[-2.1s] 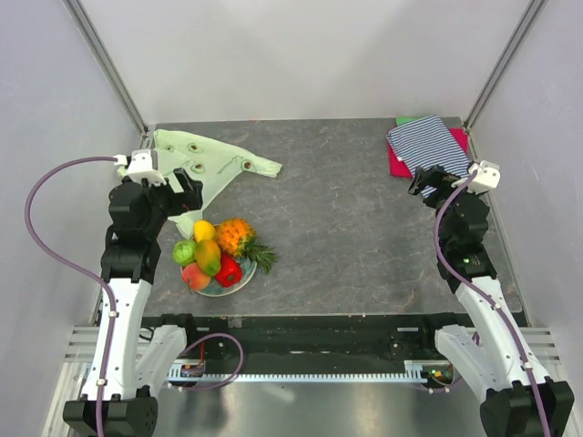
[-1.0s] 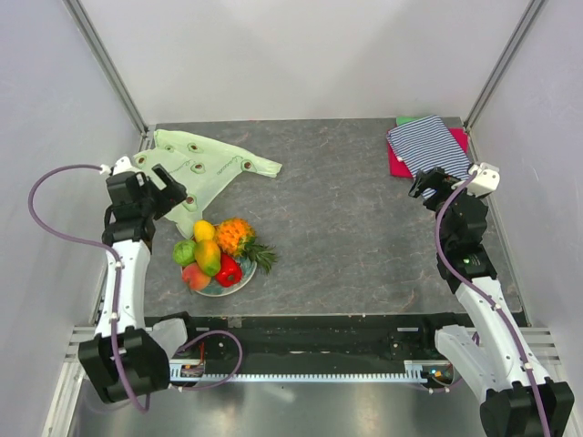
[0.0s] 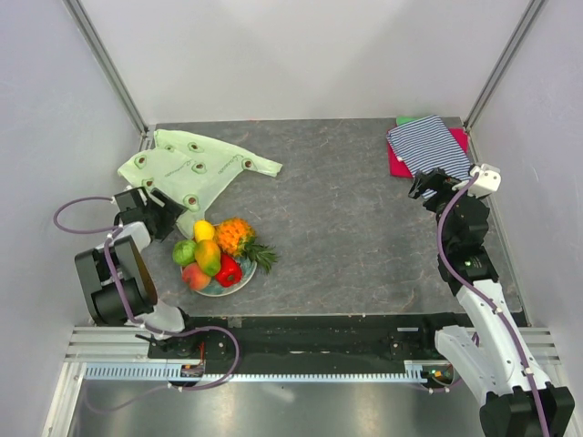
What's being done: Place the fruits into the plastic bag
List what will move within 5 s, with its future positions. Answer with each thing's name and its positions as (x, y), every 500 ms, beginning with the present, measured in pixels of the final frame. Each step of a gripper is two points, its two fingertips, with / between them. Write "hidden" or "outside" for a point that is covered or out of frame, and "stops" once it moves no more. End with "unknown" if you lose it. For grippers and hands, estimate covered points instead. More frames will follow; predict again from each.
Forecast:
light green plastic bag: (193, 171) (200, 157) (241, 142) (302, 156) (294, 174) (292, 177) (297, 180) (315, 178) (322, 170) (295, 170) (300, 187)
robot's left gripper: (172, 227)/(185, 208) (188, 194)/(188, 194) (216, 145)/(216, 145) (259, 159)/(259, 159) (262, 172)/(262, 172) (262, 174)/(262, 174) (265, 178)/(266, 177) (230, 154)/(245, 153) (271, 176)/(289, 188) (278, 186)/(301, 195) (285, 171)/(306, 176)
robot's right gripper: (419, 172)/(450, 183) (418, 173)/(449, 184) (398, 169)/(425, 177) (343, 197)/(361, 197) (311, 204)/(335, 187) (306, 200)/(329, 180) (296, 181)/(298, 179) (333, 139)/(333, 139) (322, 141)/(322, 141) (314, 145)/(314, 145) (312, 152)/(312, 152)

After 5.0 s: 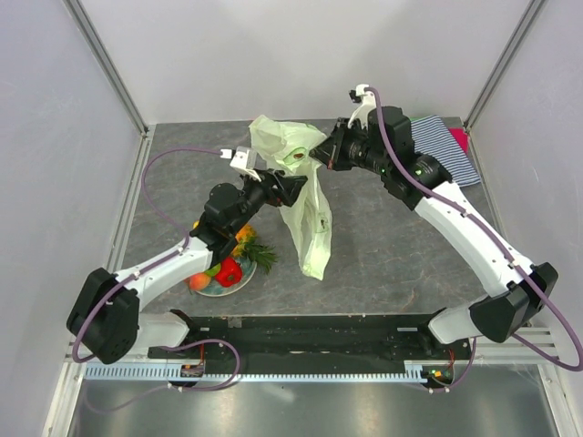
light green plastic bag: (300, 187) (302, 197) (310, 191) (314, 191) (322, 194) (330, 197) (316, 187) (316, 178) (317, 190) (327, 201) (340, 206)
robot's left gripper: (285, 171)/(306, 176) (301, 165)/(301, 165) (262, 157)/(262, 157) (248, 149)/(275, 152) (269, 203)/(289, 207) (282, 216)/(300, 221) (284, 206)/(293, 207) (263, 191)/(263, 191) (281, 194)/(285, 193) (247, 191)/(269, 194) (197, 236)/(227, 227)
robot's right gripper: (312, 153)/(312, 153) (311, 161)/(311, 161) (357, 155)/(357, 155) (366, 178)/(366, 178) (350, 167)/(350, 167) (343, 154)/(343, 154) (336, 150)/(336, 150) (376, 143)/(376, 143) (357, 168)/(357, 168) (353, 171)/(353, 171) (351, 168)/(351, 168)

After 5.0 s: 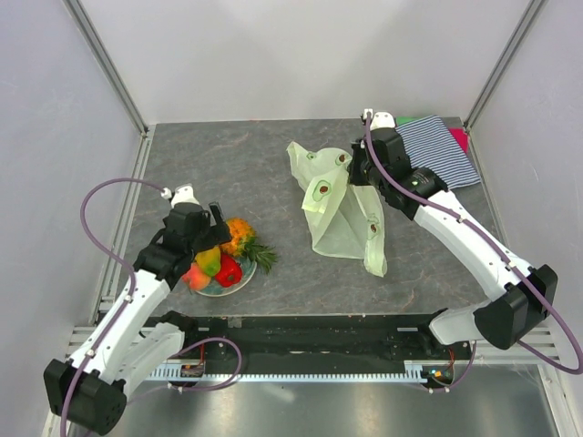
orange-green mango: (208, 258) (208, 258) (208, 258) (208, 258) (209, 257) (212, 250) (238, 216) (327, 214) (331, 209) (342, 220) hidden
robot's left gripper: (197, 236)/(226, 227) (185, 252)/(215, 242) (193, 258)/(219, 248) (195, 258)/(218, 250) (198, 257)/(216, 250) (198, 256)/(216, 249) (227, 209)/(243, 210) (321, 207)/(328, 217) (322, 202)/(330, 211) (331, 209)/(345, 218) (328, 207)/(345, 212)

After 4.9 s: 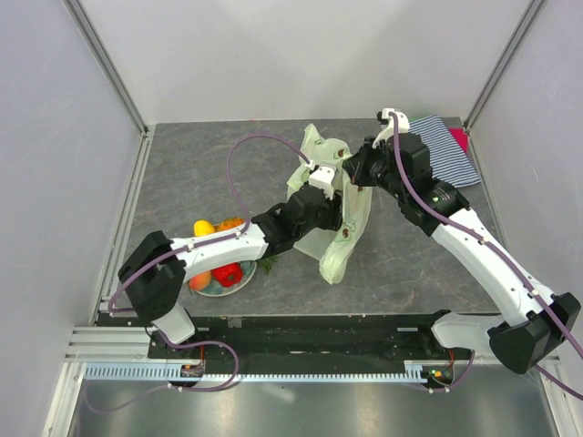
robot's left gripper: (329, 205)/(346, 211) (329, 211)/(346, 216) (328, 210)/(353, 218) (325, 220)/(346, 237) (276, 227)/(302, 242) (220, 232)/(251, 227) (209, 238)/(239, 229) (217, 240)/(246, 232) (218, 241)/(246, 232) (219, 239)/(244, 231) (217, 236)/(242, 229)
robot's right gripper: (345, 163)/(345, 163) (345, 171)/(345, 171) (346, 171)/(346, 171) (350, 171)/(350, 171) stops

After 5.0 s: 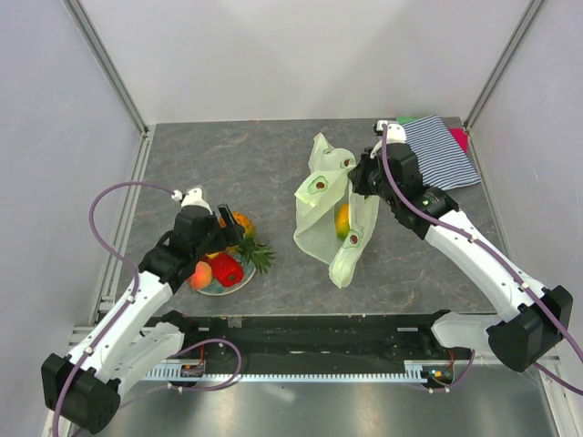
light green plastic bag: (335, 209) (335, 209) (335, 209) (336, 207) (338, 204) (342, 206) (344, 211) (341, 208) (342, 201) (346, 199) (348, 198)
small pineapple: (242, 237) (246, 234) (265, 230) (289, 234) (311, 235) (333, 229) (343, 223) (337, 207) (329, 197) (334, 202) (335, 202)
robot's left gripper: (217, 236)/(242, 229) (219, 232)/(244, 227) (241, 223)/(262, 224) (276, 233)/(295, 239) (294, 230)/(312, 236) (311, 212)/(330, 216) (334, 215)/(353, 221) (319, 198)/(342, 198) (320, 193)/(343, 190) (315, 199)/(341, 198) (320, 211)/(344, 214)
robot's right gripper: (351, 173)/(351, 173) (351, 173)/(351, 173) (351, 174)/(351, 174) (350, 174)/(350, 174) (351, 173)/(351, 173) (347, 184)/(347, 184) (346, 189)/(346, 189) (342, 197)/(342, 197) (340, 206)/(340, 206) (341, 208)/(341, 208) (349, 200)/(349, 200)

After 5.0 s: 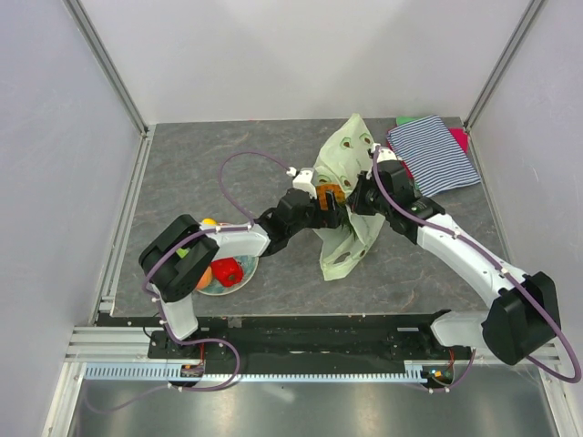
light green plastic bag: (349, 198) (345, 195) (344, 196) (344, 195) (346, 193) (346, 191) (347, 187) (345, 184) (345, 188) (325, 211) (314, 220)
robot's left gripper: (320, 209)/(345, 212) (300, 211)/(324, 222) (295, 171)/(322, 185) (297, 173)/(317, 189) (312, 189)/(312, 189) (307, 191)/(307, 191) (306, 193)/(306, 193) (304, 191)/(304, 191) (299, 159)/(299, 159) (273, 125)/(273, 125) (265, 161)/(265, 161)
robot's right gripper: (348, 201)/(348, 201) (352, 194)/(352, 194) (347, 195)/(347, 195) (344, 191)/(344, 191) (339, 188)/(367, 185) (346, 244)/(373, 242) (332, 275)/(358, 273) (334, 263)/(335, 263) (349, 189)/(349, 189) (367, 164)/(367, 164) (340, 214)/(340, 214)

